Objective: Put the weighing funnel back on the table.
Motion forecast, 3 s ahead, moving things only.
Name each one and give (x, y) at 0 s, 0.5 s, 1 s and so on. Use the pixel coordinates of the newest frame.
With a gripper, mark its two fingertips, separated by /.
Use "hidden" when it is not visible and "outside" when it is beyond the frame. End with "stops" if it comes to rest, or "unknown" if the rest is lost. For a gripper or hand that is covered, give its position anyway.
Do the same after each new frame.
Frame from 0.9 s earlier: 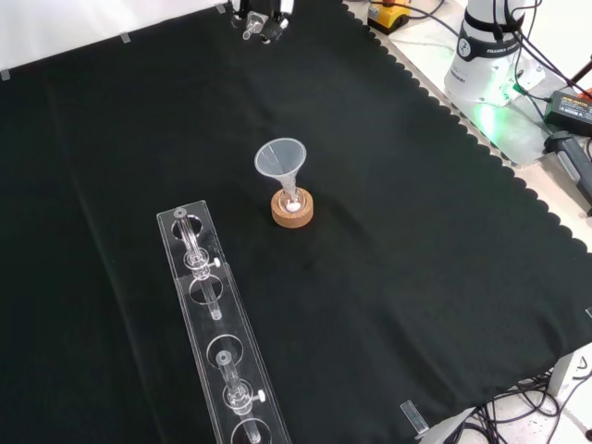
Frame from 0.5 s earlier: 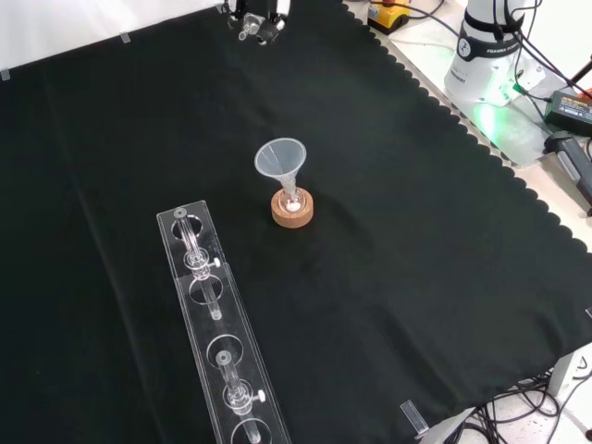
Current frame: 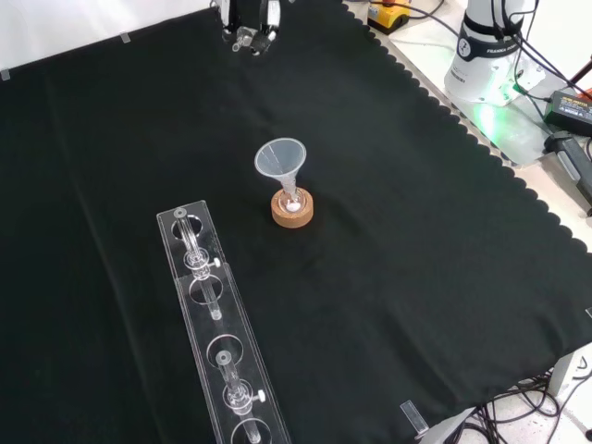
glass weighing funnel: (244, 38) (238, 39) (238, 54) (242, 80) (245, 105) (242, 109) (239, 113)
robot gripper: (232, 34)/(259, 46) (228, 37)/(253, 47) (228, 54)/(253, 62) (231, 80)/(256, 87) (234, 106)/(259, 112) (215, 89)/(263, 97) (196, 71)/(267, 83)

